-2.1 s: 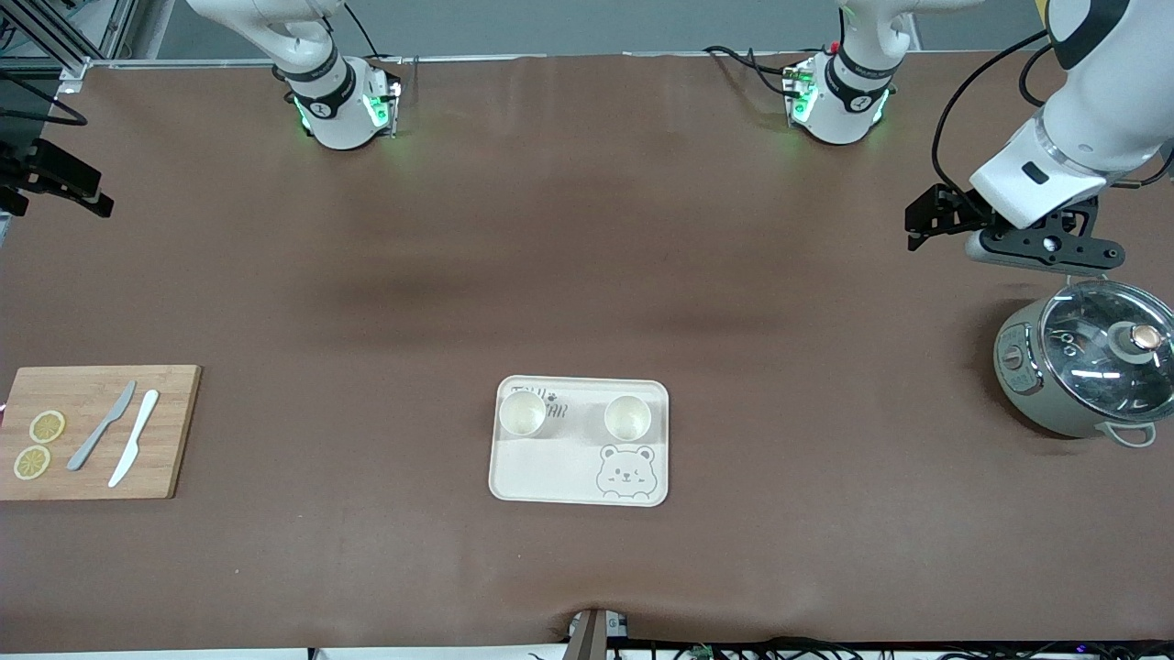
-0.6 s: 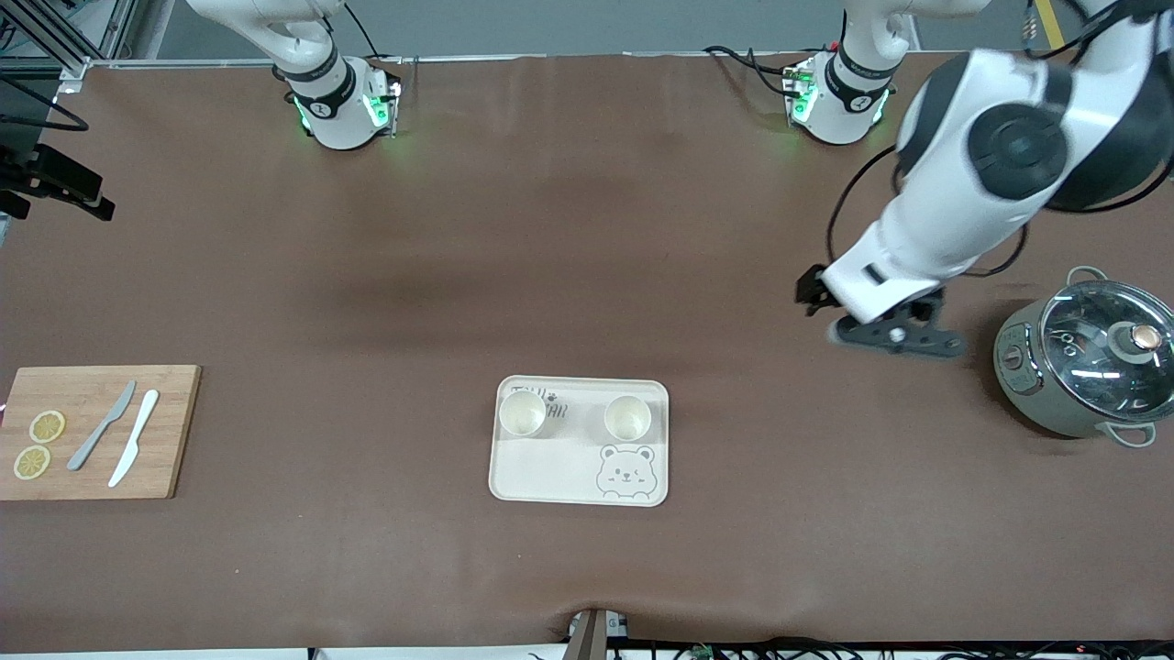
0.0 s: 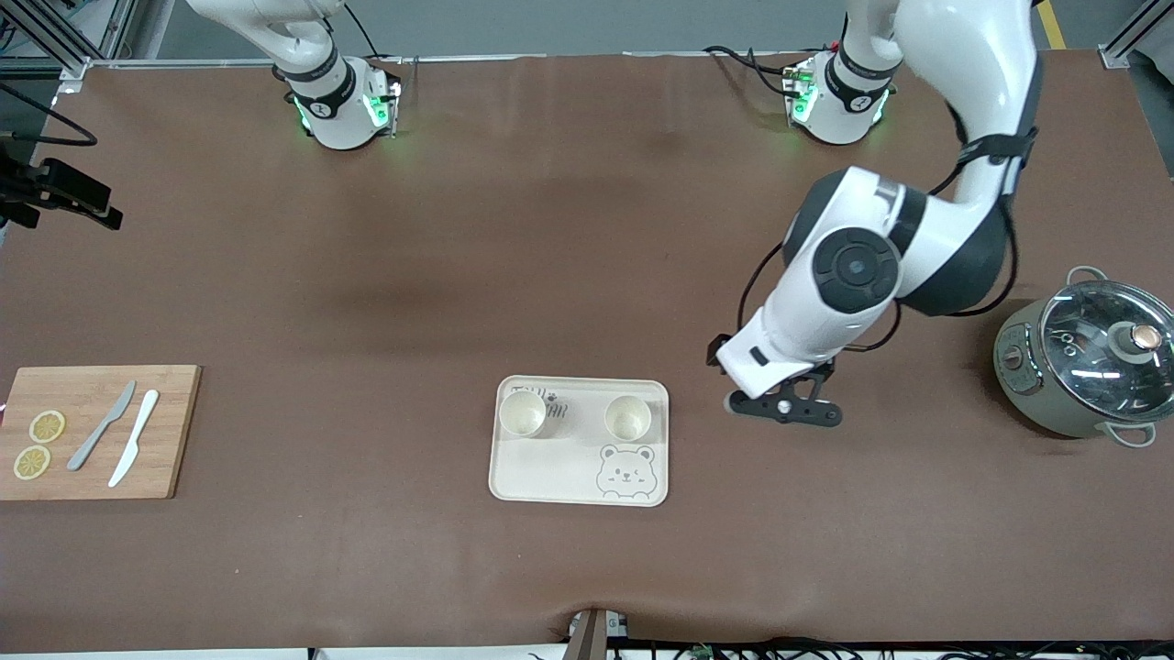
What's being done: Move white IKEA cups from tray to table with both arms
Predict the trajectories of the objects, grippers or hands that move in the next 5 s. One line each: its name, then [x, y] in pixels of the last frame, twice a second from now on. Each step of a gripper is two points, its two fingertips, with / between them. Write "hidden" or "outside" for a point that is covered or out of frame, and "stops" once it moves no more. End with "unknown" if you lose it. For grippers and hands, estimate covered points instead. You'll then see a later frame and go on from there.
white cup: [627, 418] [627, 418] [627, 418] [627, 418] [627, 418] [627, 418] [627, 418] [627, 418] [627, 423] [682, 404] [738, 383]
robot's left gripper: [724, 369]/[786, 378] [676, 387]/[734, 396] [655, 407]/[711, 416] [635, 413]/[688, 423] [625, 417]/[676, 426] [623, 422]/[674, 431] [634, 428]/[660, 432] [644, 431]/[646, 432] [645, 435]/[647, 435] [683, 421]/[685, 421] [760, 394]/[761, 394]
robot's right gripper: [42, 220]/[118, 222] [47, 224]/[122, 227] [68, 241]/[140, 243] [71, 239]/[143, 242] [74, 239]/[145, 241] [107, 250]/[174, 253] [178, 302]/[237, 310] [246, 326]/[294, 349] [313, 348]/[356, 379] [384, 359]/[422, 395] [437, 370]/[470, 409]

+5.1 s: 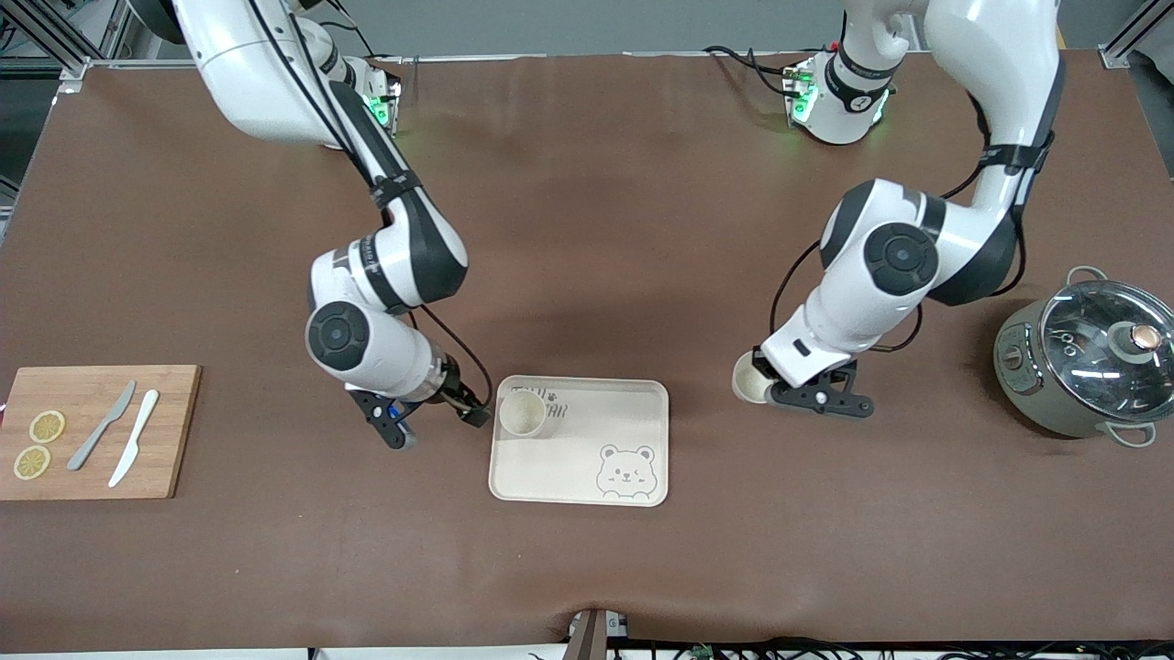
white cup: [754, 378] [795, 346] [826, 323] [842, 313] [847, 304] [843, 300] [838, 307] stops
white cup: [525, 412] [525, 412] [525, 412] [525, 412] [487, 411] [415, 400] [343, 380] [303, 370] [264, 361] [256, 359] [255, 358]
robot's left gripper: [777, 384]/[779, 385] [826, 353]/[828, 353] [847, 330]/[849, 330] [864, 322]/[866, 323] [869, 308]/[871, 308] [864, 303]/[866, 304] [853, 314]/[855, 314] [849, 315]/[859, 316] [838, 314]/[872, 320] [846, 302]/[892, 312] [855, 303]/[909, 312]
robot's right gripper: [453, 372]/[485, 411] [490, 373]/[520, 411] [504, 386]/[521, 407] [513, 398]/[513, 398] [490, 395]/[491, 395] [398, 388]/[399, 388] [297, 367]/[298, 368] [249, 363]/[250, 363] [233, 355]/[234, 355] [233, 352]/[233, 352] [219, 350]/[245, 349]

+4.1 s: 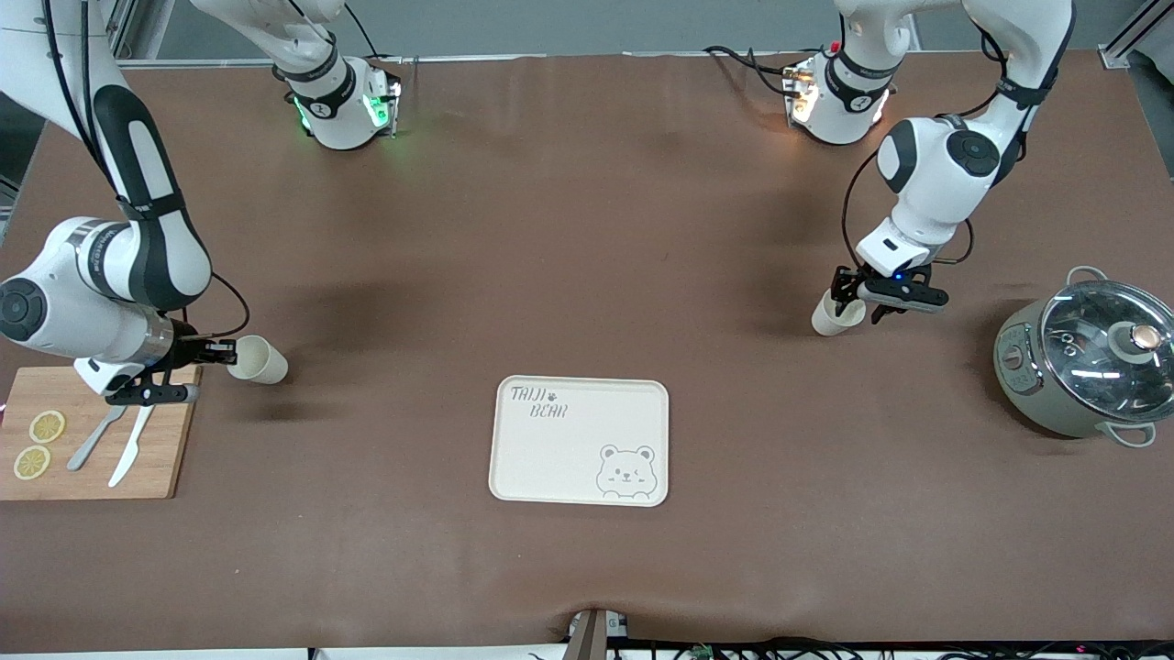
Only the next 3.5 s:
robot's left gripper: [839, 314]/[872, 321] [849, 300]/[896, 309] [855, 304]/[909, 313] [852, 305]/[910, 311] [857, 302]/[921, 308] [886, 290]/[957, 297] [904, 270]/[978, 281] [913, 264]/[987, 276]
robot's right gripper: [234, 355]/[235, 354] [232, 351]/[233, 351] [215, 350]/[247, 349] [161, 375]/[213, 372] [119, 376]/[183, 366] [88, 299]/[157, 296] [43, 232]/[118, 228] [25, 202]/[101, 200]

